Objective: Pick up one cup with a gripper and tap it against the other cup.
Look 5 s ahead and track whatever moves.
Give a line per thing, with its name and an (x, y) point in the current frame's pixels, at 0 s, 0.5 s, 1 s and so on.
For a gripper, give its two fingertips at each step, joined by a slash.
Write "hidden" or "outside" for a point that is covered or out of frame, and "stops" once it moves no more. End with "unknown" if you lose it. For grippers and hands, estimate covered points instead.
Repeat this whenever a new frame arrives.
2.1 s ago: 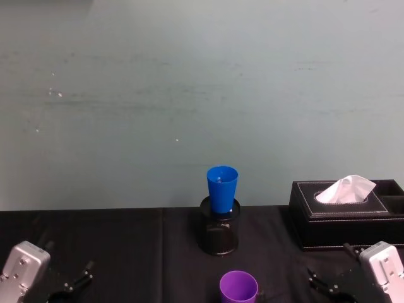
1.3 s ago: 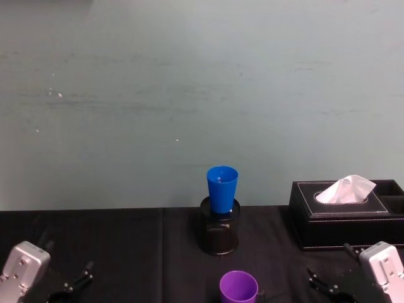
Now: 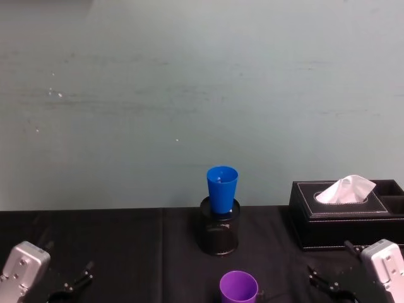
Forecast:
purple plastic cup: (238, 298) (238, 298) (238, 298) (238, 298) (238, 298) (238, 298) (238, 298) (238, 298) (240, 287) (241, 270) (239, 242)
right gripper: (309, 266)/(347, 242) (287, 283)/(318, 266) (265, 300)/(289, 289) (248, 302)/(270, 286) (231, 302)/(254, 276) (222, 300)/(246, 271) (222, 300)/(246, 271) (222, 297)/(241, 276) (224, 286)/(242, 266) (225, 270)/(244, 249) (223, 242)/(242, 221)

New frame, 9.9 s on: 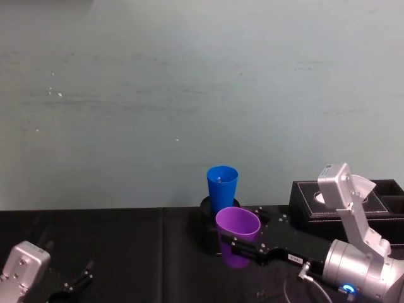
purple plastic cup: (237, 236) (232, 238) (228, 226) (223, 218) (223, 214) (222, 207) (222, 204) stops
right gripper: (222, 235)/(241, 215) (217, 237)/(235, 217) (213, 224)/(230, 206) (209, 215)/(227, 198) (208, 211)/(225, 194) (207, 204)/(225, 187) (206, 201)/(224, 185) stops

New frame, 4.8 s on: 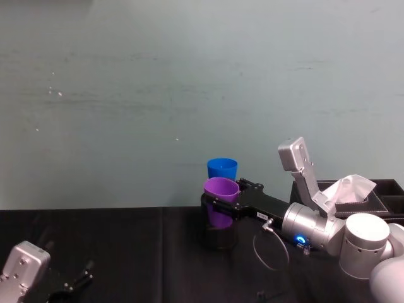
purple plastic cup: (221, 201) (221, 201) (221, 201) (221, 201) (220, 202) (218, 207) (215, 212) (213, 217) (212, 223) (219, 248) (226, 275)
right gripper: (206, 198)/(223, 182) (206, 198)/(223, 182) (206, 198)/(223, 182) (206, 198)/(223, 182) (205, 199)/(223, 183) (203, 205)/(221, 188) (201, 210)/(219, 193) (198, 215)/(217, 197) (196, 221)/(216, 202) (204, 248)/(223, 228) (211, 278)/(230, 256)

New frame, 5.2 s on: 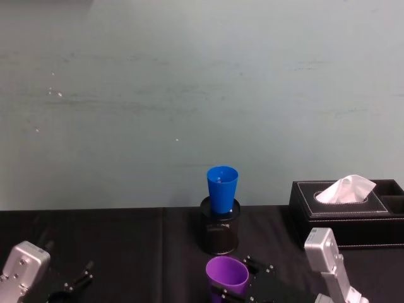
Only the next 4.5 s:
purple plastic cup: (227, 285) (229, 295) (230, 297) (230, 299) stops
right gripper: (212, 288)/(230, 266) (213, 295)/(232, 274) (215, 297)/(234, 276) (214, 298)/(236, 272) (212, 297)/(236, 267) (226, 266)/(254, 239) (243, 237)/(277, 219) (246, 236)/(282, 223) (244, 240)/(281, 228) (245, 239)/(282, 227)

